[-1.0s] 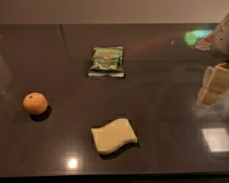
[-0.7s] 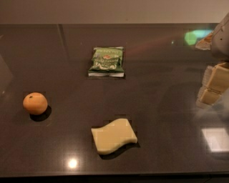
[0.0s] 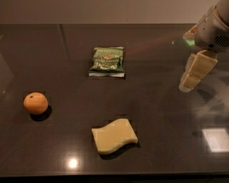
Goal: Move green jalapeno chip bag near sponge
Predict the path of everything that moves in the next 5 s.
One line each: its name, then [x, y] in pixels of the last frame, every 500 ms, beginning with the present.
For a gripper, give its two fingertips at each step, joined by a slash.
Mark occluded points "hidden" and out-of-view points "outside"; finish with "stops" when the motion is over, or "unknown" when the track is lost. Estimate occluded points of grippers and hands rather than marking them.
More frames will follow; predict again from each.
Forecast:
green jalapeno chip bag: [107, 62] [107, 62] [107, 62] [107, 62] [107, 62] [107, 62] [107, 62] [106, 62] [109, 62] [114, 62] [116, 69]
robot gripper: [183, 89]/[184, 37] [162, 73]/[171, 31] [140, 61]/[156, 26] [123, 60]/[140, 28] [110, 63]/[128, 33] [102, 70]/[119, 42] [100, 73]/[115, 49] [102, 74]/[114, 55] [108, 72]/[112, 63] [113, 69]/[115, 64] [116, 76]/[117, 71]

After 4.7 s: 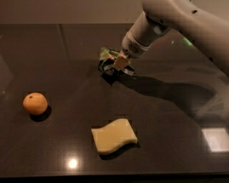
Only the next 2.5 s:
green jalapeno chip bag: [115, 62] [116, 73] [118, 84] [119, 94] [122, 101] [124, 106]
robot gripper: [115, 69]/[116, 64] [117, 80]/[118, 74] [118, 91]/[120, 84] [120, 101]/[121, 91] [122, 107]/[122, 93] [123, 111]/[122, 94]

